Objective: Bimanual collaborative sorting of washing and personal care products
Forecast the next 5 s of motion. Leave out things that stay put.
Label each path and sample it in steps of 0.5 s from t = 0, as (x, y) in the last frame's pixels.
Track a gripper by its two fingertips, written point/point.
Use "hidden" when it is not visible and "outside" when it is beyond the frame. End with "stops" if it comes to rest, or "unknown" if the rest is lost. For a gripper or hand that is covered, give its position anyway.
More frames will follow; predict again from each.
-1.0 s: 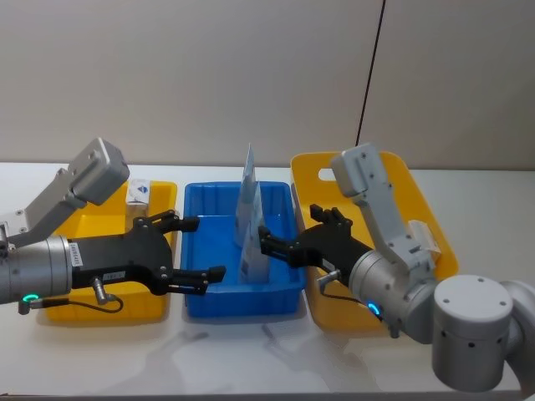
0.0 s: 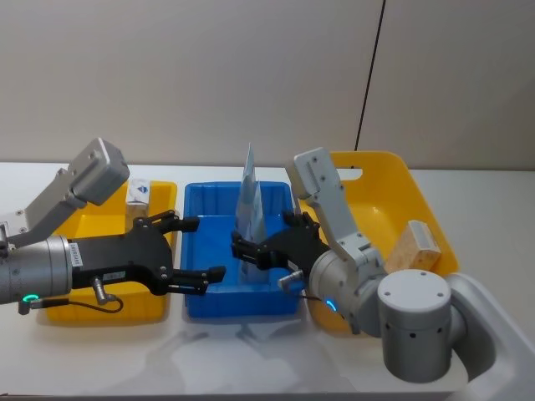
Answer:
light blue refill pouch: (255, 237) (255, 237) (255, 237) (255, 237) (255, 237) (260, 233) (267, 228) (273, 222) (293, 187) (332, 143) (362, 132)
robot's right gripper: (234, 234)/(283, 212) (229, 231)/(278, 210) (236, 228)/(283, 209) (235, 223)/(282, 204) (240, 218)/(271, 206) (251, 214)/(261, 210) (254, 213)/(259, 211) (266, 196)/(271, 194) (296, 155)/(302, 154) (344, 107)/(350, 106) (376, 101)/(381, 100)

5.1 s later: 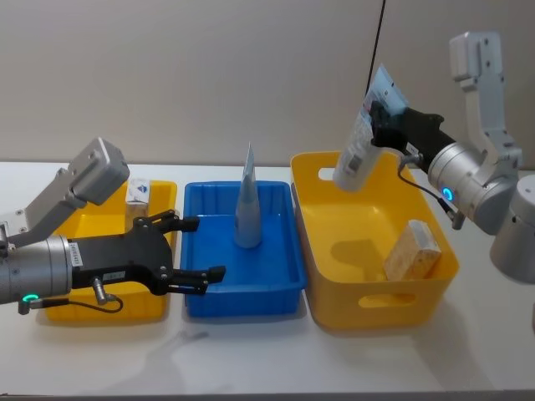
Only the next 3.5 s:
light blue refill pouch: (368, 131) (365, 166) (355, 272) (358, 277) stops
robot's right gripper: (376, 104)/(382, 103) (372, 112)/(382, 110) (358, 116)/(392, 110) (349, 119)/(399, 110) (331, 126)/(379, 114) (308, 148)/(351, 130) (290, 182)/(328, 156) (284, 195)/(320, 167)

